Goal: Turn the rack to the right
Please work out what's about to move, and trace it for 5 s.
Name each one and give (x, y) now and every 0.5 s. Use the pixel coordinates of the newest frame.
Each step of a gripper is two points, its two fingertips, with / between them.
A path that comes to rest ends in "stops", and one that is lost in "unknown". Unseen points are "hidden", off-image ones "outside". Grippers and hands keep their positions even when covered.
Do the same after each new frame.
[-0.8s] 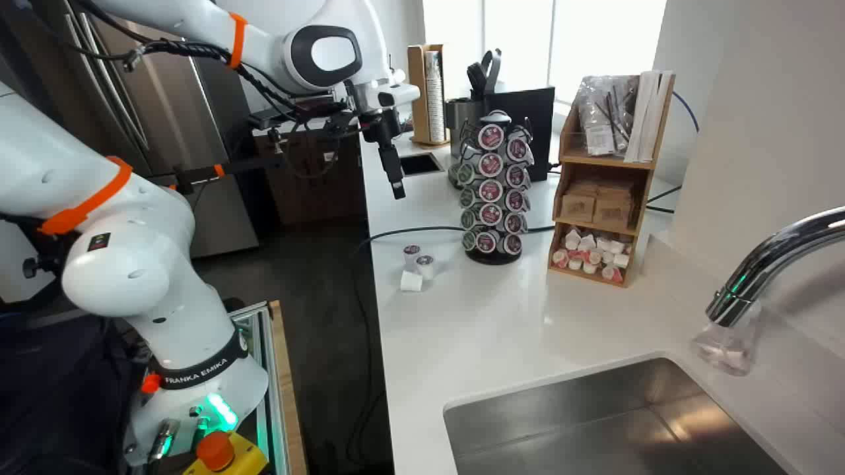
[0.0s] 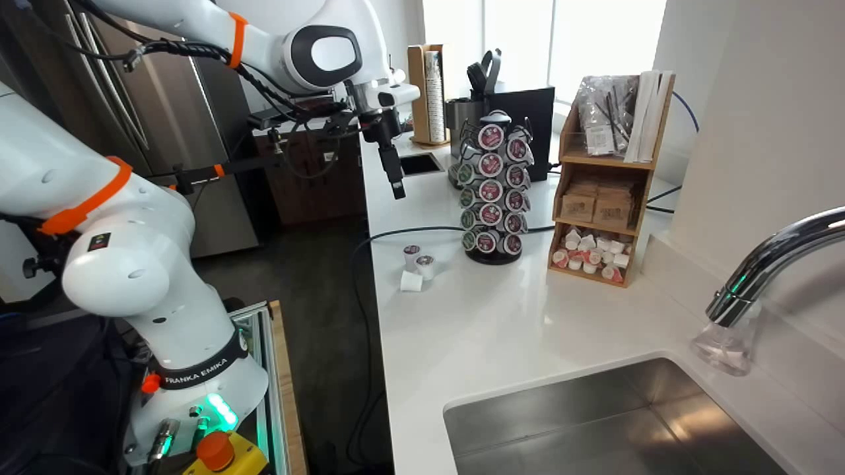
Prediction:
gripper: (401, 197)/(396, 185) (404, 199)/(395, 187) (403, 210)/(394, 198) (410, 196)/(401, 183) (433, 147)/(422, 138) (461, 108)/(441, 107) (469, 102)/(447, 102) (513, 87)/(492, 90) (508, 96)/(505, 96) (507, 102)/(507, 102) (506, 108)/(506, 108)

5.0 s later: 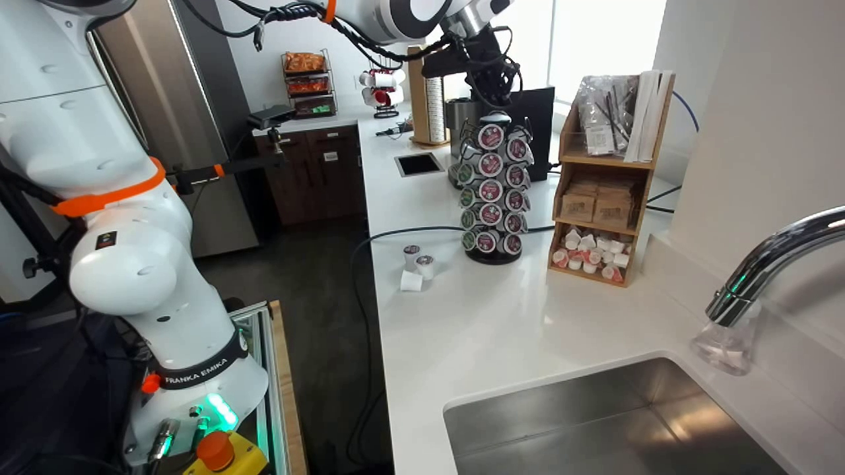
gripper: (506, 108)/(506, 108) (506, 112)/(506, 112) (505, 115)/(505, 115) (505, 116)/(504, 116) (504, 116)/(503, 116) (499, 117)/(499, 117) (497, 118)/(497, 118) (495, 118)/(495, 118) (493, 119)/(493, 119) (500, 113)/(484, 110) (469, 96)/(448, 91)

